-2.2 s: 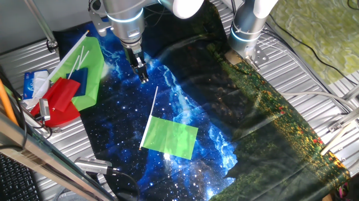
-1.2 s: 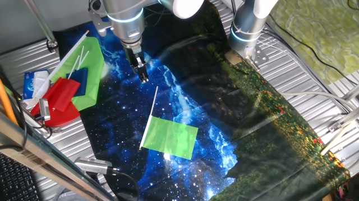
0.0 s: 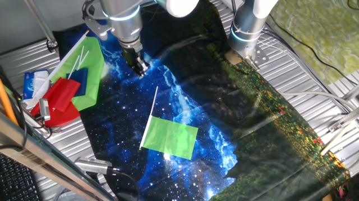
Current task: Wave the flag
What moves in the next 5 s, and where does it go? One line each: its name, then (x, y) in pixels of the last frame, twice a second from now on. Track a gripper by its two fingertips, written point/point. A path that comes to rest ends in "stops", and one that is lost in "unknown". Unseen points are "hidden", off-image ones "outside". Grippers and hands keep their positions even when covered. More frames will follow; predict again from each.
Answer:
gripper: (141, 79)/(137, 75) (139, 77)/(139, 77) (140, 81)/(140, 81) (140, 86)/(140, 86) (141, 88)/(141, 88) (141, 88)/(141, 88) (141, 88)/(141, 88) (141, 87)/(141, 87) (141, 88)/(141, 88) (149, 93)/(149, 93) (153, 99)/(149, 99)

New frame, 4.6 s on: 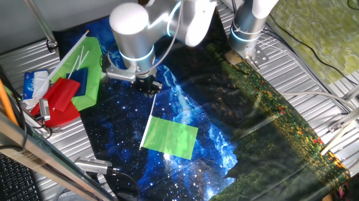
gripper: (149, 96)/(149, 96) (154, 100)/(149, 100) (156, 103)/(152, 102) (156, 103)/(152, 102) (156, 102)/(152, 102) (156, 103)/(153, 102) (157, 102)/(152, 101) (156, 103)/(151, 102) (157, 103)/(152, 102) stops

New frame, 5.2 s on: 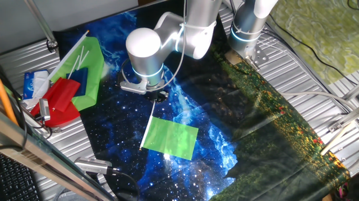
green flag on white stick: (168, 136) (167, 137) (162, 139) (160, 140) (160, 138) (160, 137) (157, 137) (150, 136) (144, 131) (139, 120) (134, 109)
gripper: (158, 104)/(154, 103) (156, 103)/(156, 103) (154, 103)/(154, 103) (157, 100)/(157, 100) (161, 99)/(160, 99) (161, 99)/(160, 99) (161, 100)/(160, 99) (160, 100)/(160, 100) (160, 100)/(160, 100) (158, 99)/(158, 98) (155, 80)/(154, 79)

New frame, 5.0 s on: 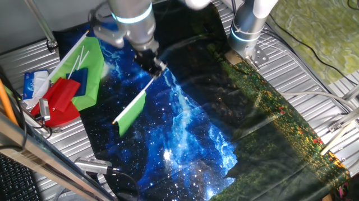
green flag on white stick: (134, 109) (135, 104) (138, 112) (153, 128) (163, 133) (154, 122) (139, 107) (130, 106) (140, 118) (165, 135) (179, 138)
gripper: (156, 75)/(155, 75) (159, 70)/(158, 70) (164, 77)/(163, 77) (174, 88)/(173, 88) (176, 89)/(175, 89) (162, 78)/(161, 78) (157, 74)/(156, 73) (155, 77)/(154, 77) (168, 87)/(167, 87) (192, 95)/(191, 95) (197, 97)/(196, 96)

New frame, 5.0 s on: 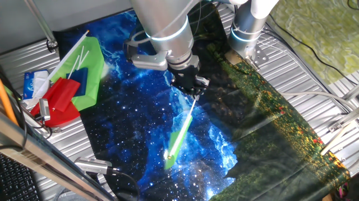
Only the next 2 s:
green flag on white stick: (179, 138) (172, 127) (160, 112) (149, 100) (140, 97)
gripper: (197, 97)/(196, 97) (197, 95)/(196, 95) (187, 82)/(187, 82) (174, 74)/(173, 73) (167, 69)/(166, 69)

